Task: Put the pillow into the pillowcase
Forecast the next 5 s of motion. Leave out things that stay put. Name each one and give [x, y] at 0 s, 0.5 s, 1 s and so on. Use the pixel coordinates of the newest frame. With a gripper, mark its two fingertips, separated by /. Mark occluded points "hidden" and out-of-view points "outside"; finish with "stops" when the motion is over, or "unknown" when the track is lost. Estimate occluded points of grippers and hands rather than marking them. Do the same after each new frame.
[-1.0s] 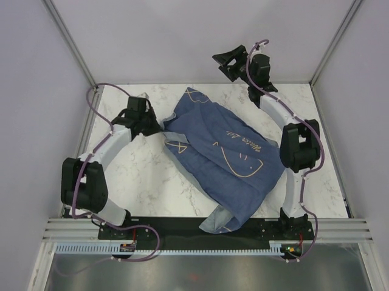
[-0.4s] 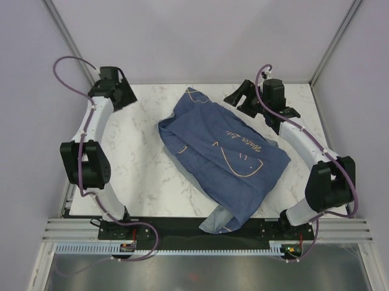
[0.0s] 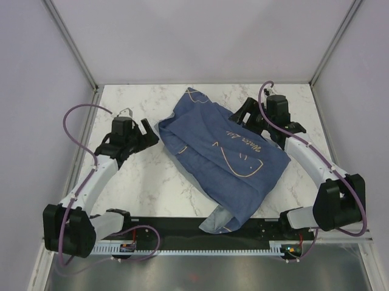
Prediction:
blue pillowcase with fish print: [223, 156] [223, 156] [221, 155] [203, 149] [202, 149] [202, 149] [205, 151] [207, 155] [209, 158] stops
robot's left gripper: [140, 146]/[158, 138] [155, 144]/[166, 138] [152, 134]/[152, 134] [109, 97]/[112, 95] [115, 113]/[126, 107] [161, 98]/[173, 95] [168, 140]/[174, 138] [158, 147]/[168, 141] [143, 134]/[159, 125] [126, 146]/[142, 142] [122, 154]/[138, 151]
robot's right gripper: [230, 118]/[243, 125] [231, 118]/[243, 125] [230, 119]/[243, 125] [231, 127]/[244, 133] [238, 133]/[252, 139] [243, 137]/[252, 141] [241, 123]/[241, 123] [242, 110]/[253, 116] [267, 114]/[280, 123] [281, 127]/[295, 133] [281, 138]/[296, 144]

